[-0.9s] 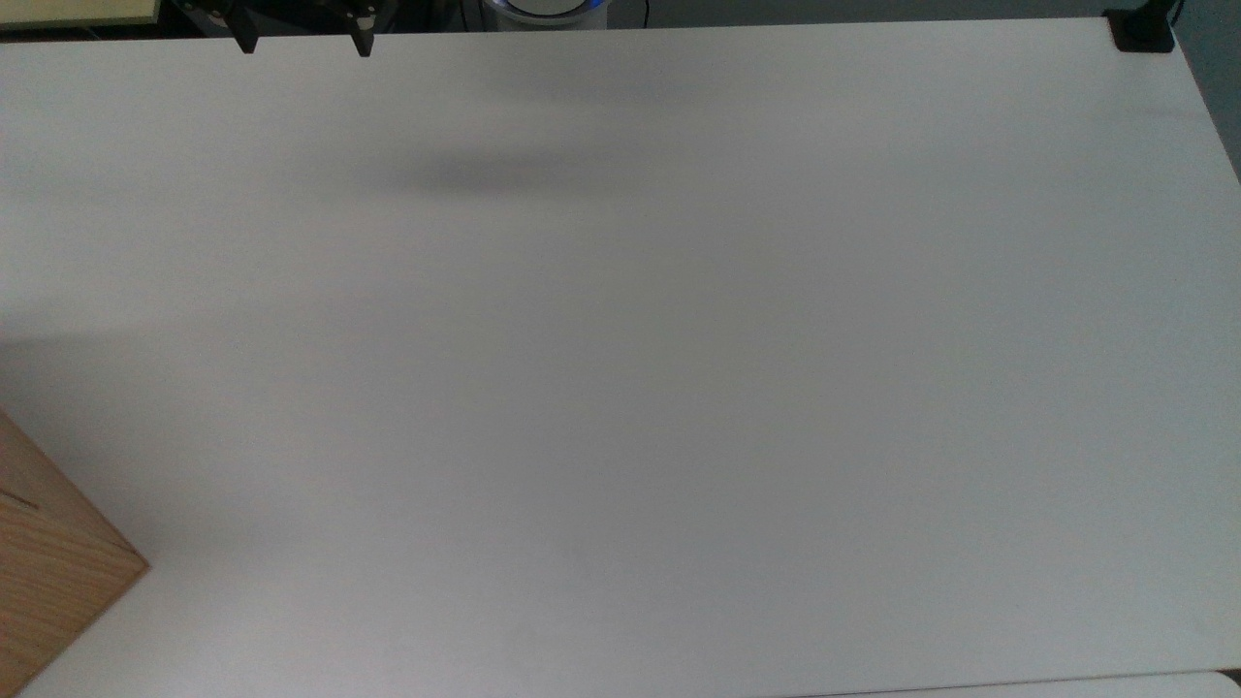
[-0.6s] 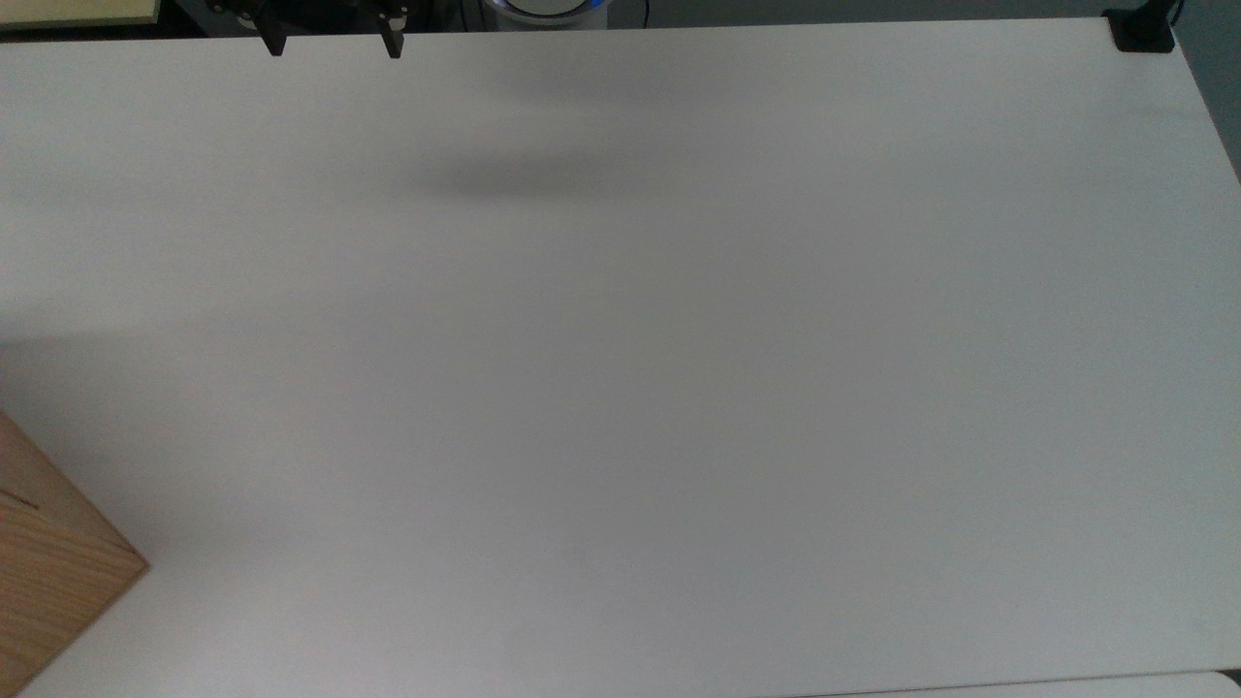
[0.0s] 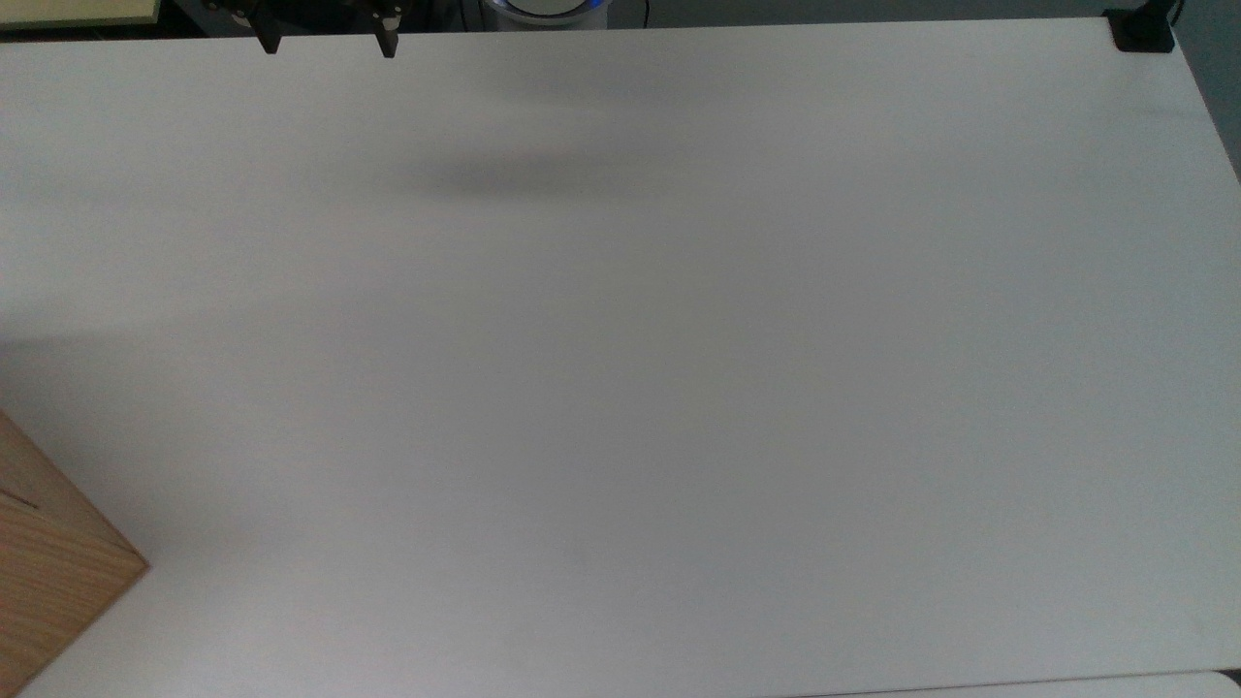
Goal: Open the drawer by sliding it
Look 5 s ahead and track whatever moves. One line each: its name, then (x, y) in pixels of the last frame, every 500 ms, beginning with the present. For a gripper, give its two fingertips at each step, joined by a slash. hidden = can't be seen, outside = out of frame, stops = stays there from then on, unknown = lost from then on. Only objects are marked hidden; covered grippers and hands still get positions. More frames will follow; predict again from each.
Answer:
wooden drawer with black handle: (12, 479) (12, 479) (12, 479) (12, 479) (12, 479) (12, 479) (12, 479) (12, 479) (12, 479) (25, 430) (50, 346)
gripper: (279, 54)/(384, 63) (252, 43)/(356, 55) (244, 40)/(347, 54) (222, 33)/(326, 51) (127, 134)/(238, 157) outside/(62, 187) outside outside outside outside (52, 179)/(72, 176)

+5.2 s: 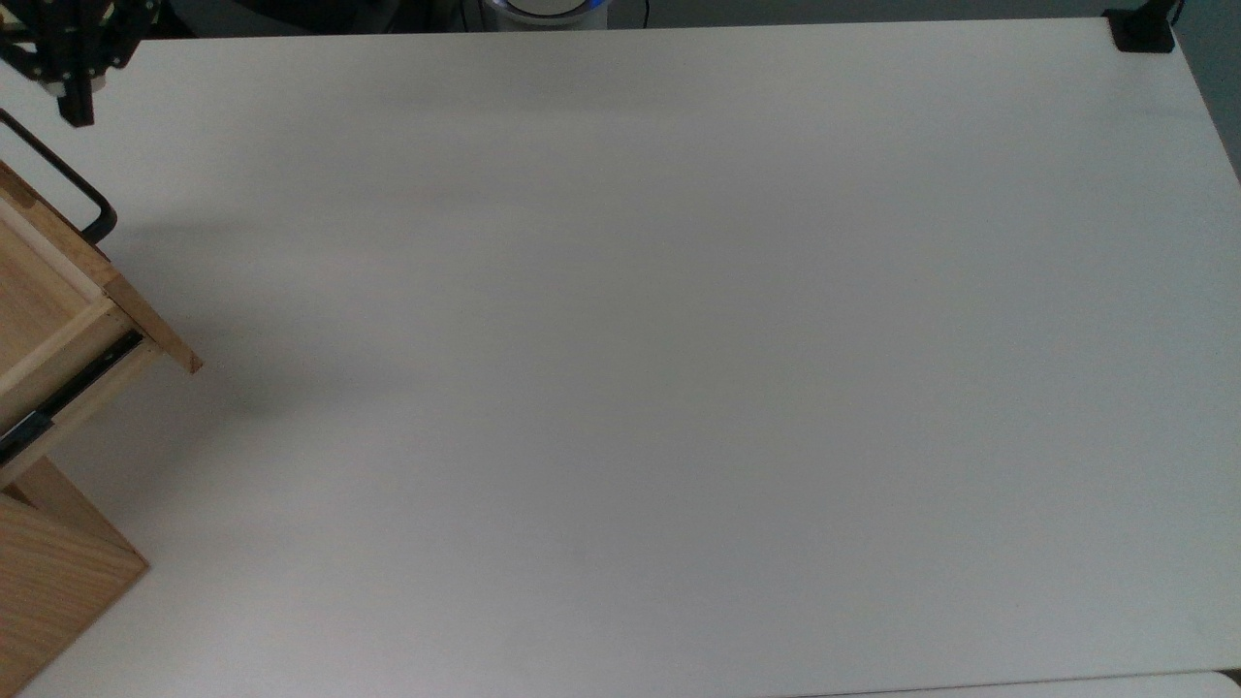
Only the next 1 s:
gripper: (75, 131)/(82, 130) (215, 51)/(230, 45) (354, 65)/(417, 62)

